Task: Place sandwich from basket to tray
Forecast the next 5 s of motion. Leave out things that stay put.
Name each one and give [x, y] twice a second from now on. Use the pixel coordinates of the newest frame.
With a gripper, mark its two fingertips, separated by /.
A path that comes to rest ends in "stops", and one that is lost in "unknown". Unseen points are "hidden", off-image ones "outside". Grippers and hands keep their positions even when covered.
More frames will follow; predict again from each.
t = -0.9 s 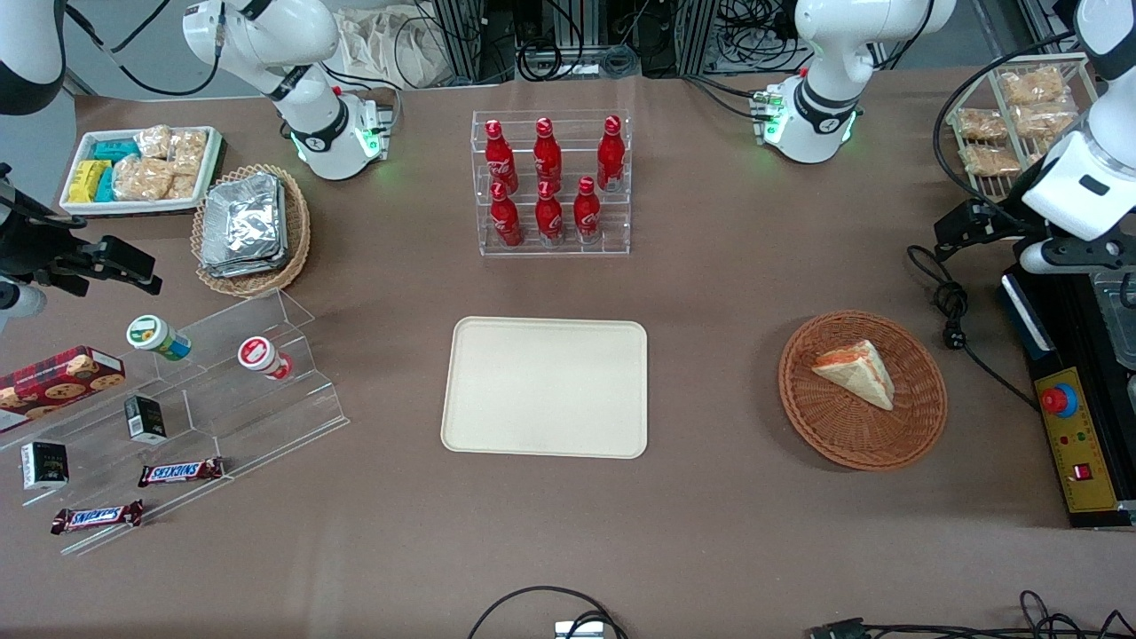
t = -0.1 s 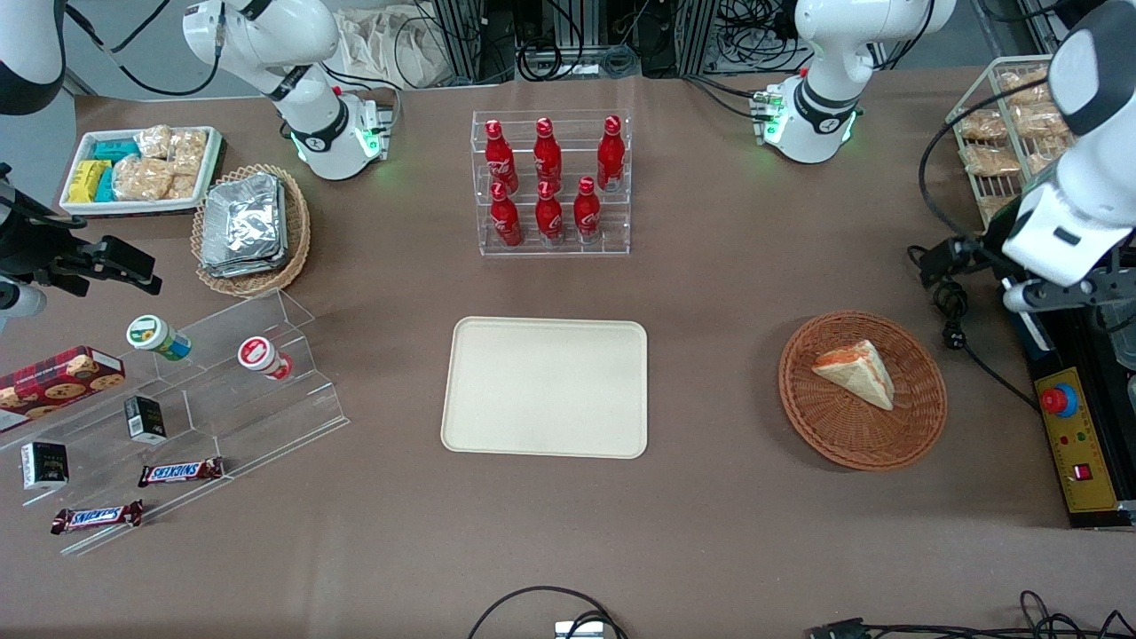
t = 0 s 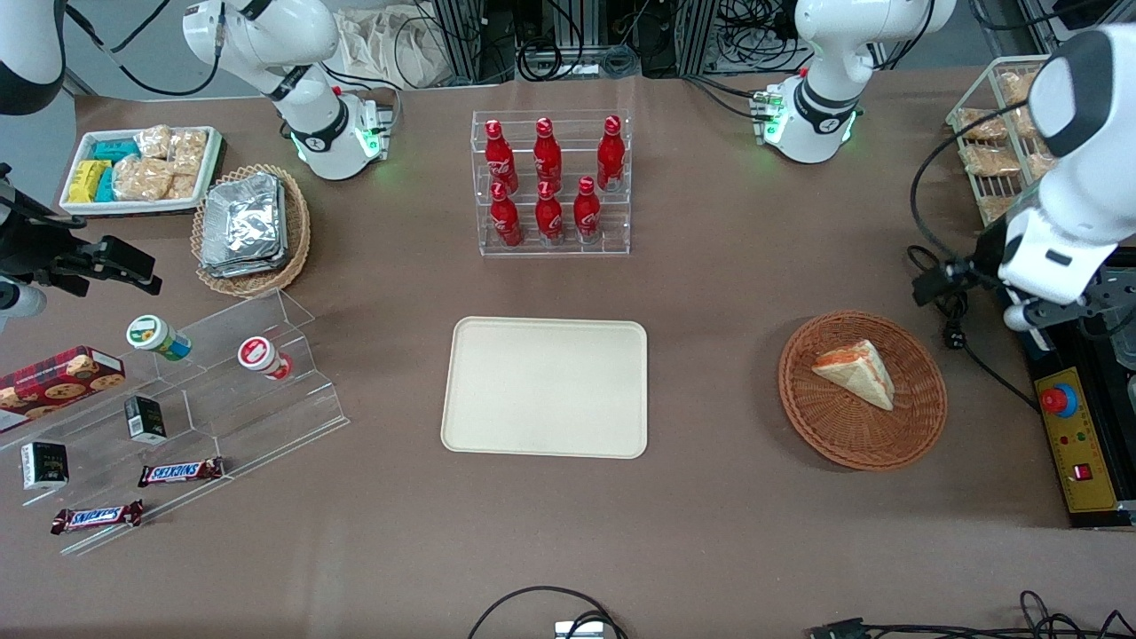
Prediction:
triangular sandwich: [857, 373] [857, 373] [857, 373] [863, 371] [880, 366] [892, 355] [797, 341] [675, 349] [625, 386] [598, 408] [611, 398]
gripper: [920, 297]/[982, 282] [872, 351]/[907, 315] [846, 377]/[873, 342] [840, 383]/[856, 360] [850, 380]/[858, 369] [884, 348]/[893, 339] [786, 314]/[799, 309] [645, 309]/[658, 308] [588, 371]/[599, 371] [589, 382]/[601, 383] [574, 380]/[617, 383]

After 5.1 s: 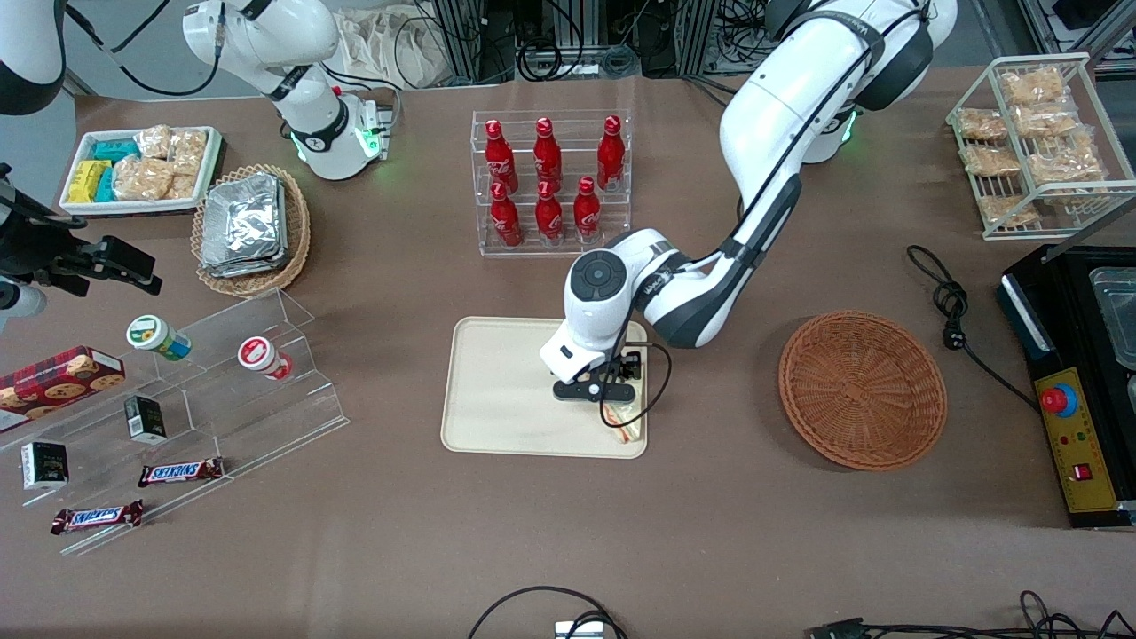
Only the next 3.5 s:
gripper: [572, 380]/[620, 382] [579, 374]/[628, 374] [633, 370]/[690, 368] [811, 341]/[879, 338] [873, 322]/[942, 315] [891, 316]/[959, 310] [887, 313]/[955, 308] [875, 311]/[943, 307]

